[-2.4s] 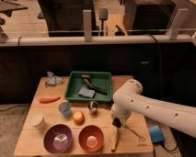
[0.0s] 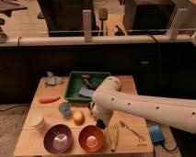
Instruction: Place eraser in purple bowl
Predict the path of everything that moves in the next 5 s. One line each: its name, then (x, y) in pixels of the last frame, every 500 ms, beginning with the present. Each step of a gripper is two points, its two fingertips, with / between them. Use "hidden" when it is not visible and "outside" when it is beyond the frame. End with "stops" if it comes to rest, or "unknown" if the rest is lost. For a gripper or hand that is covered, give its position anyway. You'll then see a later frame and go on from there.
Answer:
black eraser: (101, 124) (78, 136) (59, 146) (52, 148) (50, 148) (55, 144) stops
robot's right gripper: (100, 122)/(98, 121) (80, 133)/(78, 133) (54, 150)/(52, 151) (52, 153)/outside (61, 141)/(33, 152) (64, 137)/(37, 146) stops

